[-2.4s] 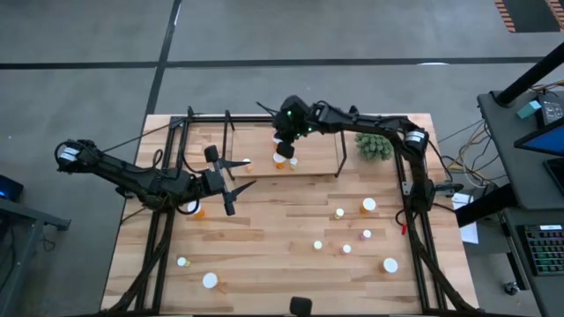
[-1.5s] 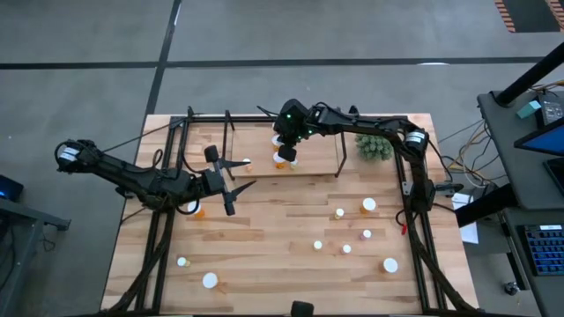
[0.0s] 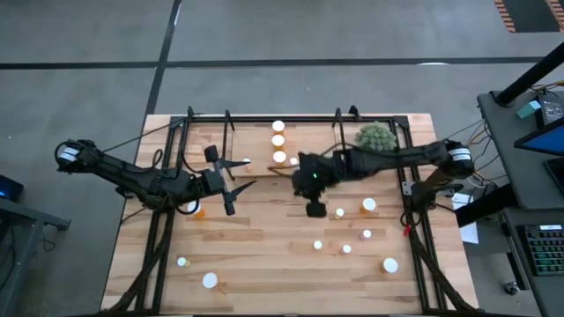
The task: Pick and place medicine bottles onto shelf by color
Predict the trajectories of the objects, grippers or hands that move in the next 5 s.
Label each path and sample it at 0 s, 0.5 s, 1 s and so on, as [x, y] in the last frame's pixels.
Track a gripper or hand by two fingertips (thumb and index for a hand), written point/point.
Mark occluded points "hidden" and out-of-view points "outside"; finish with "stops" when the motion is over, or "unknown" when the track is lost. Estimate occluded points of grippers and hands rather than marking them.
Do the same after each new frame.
robot's right gripper: [295, 196]/[295, 196] [306, 233]/[305, 227] [312, 246]/[310, 231] [317, 255]/[316, 241] [317, 254]/[316, 242] [317, 252]/[317, 244] [304, 211]/[304, 203] [300, 150]/[300, 143] [295, 139]/[296, 132] [292, 148]/[293, 142] [291, 151]/[292, 145]

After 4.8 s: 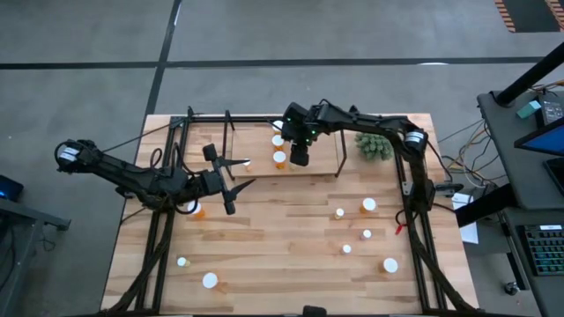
robot's left gripper: [250, 161]/[255, 177] [250, 161]/[255, 177] [250, 161]/[255, 177] [255, 183]/[255, 200] [198, 207]/[208, 214] [183, 201]/[187, 204] [192, 206]/[193, 207] [193, 208]/[194, 208] [197, 207]/[197, 208] [194, 207]/[200, 212] [192, 204]/[206, 215]
robot's right gripper: [292, 150]/[293, 145] [291, 150]/[292, 144] [291, 144]/[292, 136] [296, 193]/[296, 186] [308, 210]/[307, 206] [306, 214]/[306, 210] stops

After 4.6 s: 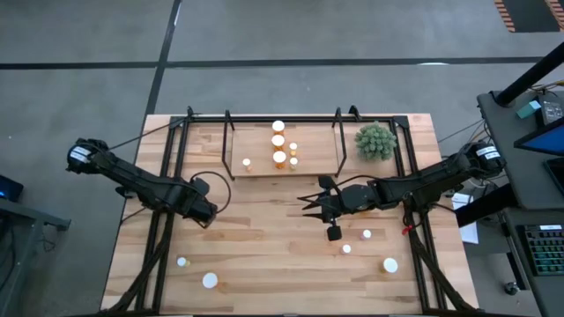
large orange pill bottle: hidden hidden hidden hidden hidden [259, 212] [275, 209] [280, 206] [281, 206] [285, 204] [292, 190]
robot's left gripper: [191, 204]/[200, 212] [191, 204]/[205, 215] [208, 202]/[206, 220] [212, 204]/[210, 220] [221, 206]/[221, 216] [264, 211]/[265, 221] [278, 201]/[280, 212] [280, 200]/[283, 211] [280, 200]/[283, 210] [279, 197]/[283, 214] [268, 185]/[271, 204]
robot's right gripper: [303, 214]/[302, 210] [303, 214]/[302, 211] [303, 214]/[302, 211] [303, 214]/[302, 210] [303, 215]/[302, 211] [300, 218]/[300, 211] [288, 220]/[287, 201] [280, 213]/[281, 197] [277, 212]/[279, 198] [279, 211]/[280, 197] [303, 176]/[305, 164]

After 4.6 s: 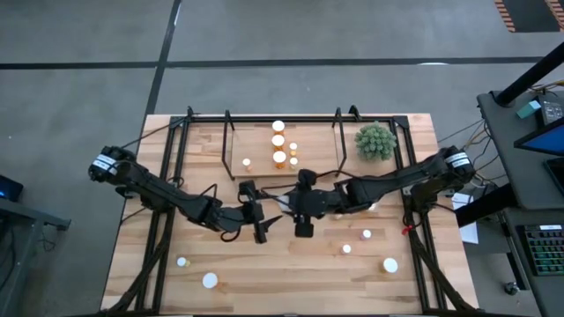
large orange pill bottle: [285, 203] [294, 187] [302, 170] [307, 161] [307, 163] [307, 163] hidden [307, 163] stops
robot's left gripper: [278, 197]/[282, 215] [265, 180]/[269, 199] [247, 167]/[253, 186] [244, 166]/[250, 185] [244, 166]/[250, 186] [244, 166]/[250, 185] [244, 166]/[250, 185] [244, 166]/[250, 185] [244, 166]/[250, 186] [244, 166]/[250, 186] [259, 199]/[259, 219]
robot's right gripper: [283, 208]/[284, 195] [304, 167]/[307, 156] [301, 159]/[306, 150] [301, 161]/[308, 154] [301, 164]/[309, 156] [299, 161]/[307, 152] [305, 157]/[308, 154] [308, 159]/[308, 159] [307, 158]/[307, 158] [309, 158]/[309, 158] [309, 199]/[309, 199]

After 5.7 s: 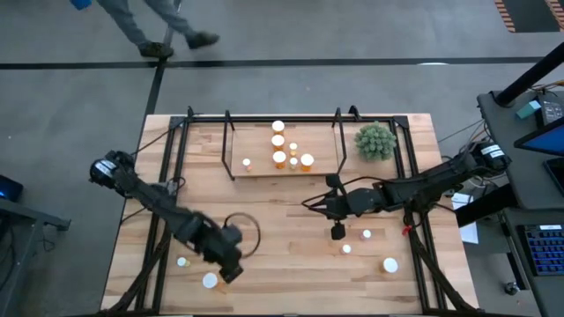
large orange pill bottle: [211, 281] hidden hidden hidden hidden hidden [235, 262] hidden [235, 260] stops
hand on the left: outside outside outside outside outside outside outside [115, 10]/[115, 13] [127, 14]/[127, 18] [128, 20]/[127, 25] [122, 50]/[121, 55]
robot's left gripper: [223, 259]/[232, 272] [206, 272]/[217, 285] [202, 275]/[213, 289] [205, 274]/[215, 291] [207, 278]/[213, 287] [225, 265]/[230, 277] [242, 220]/[245, 233] [231, 236]/[237, 248] [235, 247]/[228, 260] [241, 256]/[227, 266] [243, 257]/[231, 266]

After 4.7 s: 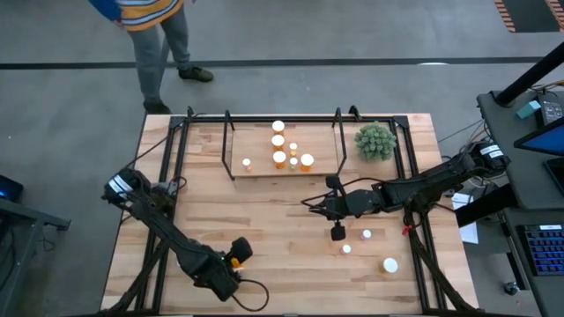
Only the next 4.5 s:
large orange pill bottle: [235, 262] [236, 262] [247, 238] [256, 218] [257, 210] [258, 208] [261, 208] [262, 209] hidden hidden
hand on the left: [123, 23]/[123, 27] [121, 68]/[121, 74] [97, 75]/[97, 82] [93, 80]/[91, 86] [93, 82]/[92, 87] [96, 80]/[94, 86] [98, 82]/[97, 87] [98, 83]/[96, 88] [95, 81]/[93, 86] [93, 80]/[92, 85]
robot's left gripper: [243, 258]/[229, 268] [243, 256]/[234, 263] [250, 238]/[247, 246] [257, 209]/[261, 219] [258, 204]/[262, 212] [258, 202]/[262, 211] [261, 202]/[265, 210] [261, 201]/[266, 211] [258, 195]/[264, 212] [244, 175]/[252, 193]
robot's right gripper: [309, 210]/[309, 210] [309, 210]/[309, 210] [306, 210]/[306, 210] [287, 214]/[287, 211] [265, 213]/[268, 198] [258, 214]/[262, 197] [260, 214]/[264, 198] [260, 214]/[263, 202] [272, 200]/[275, 188] [295, 141]/[299, 129]

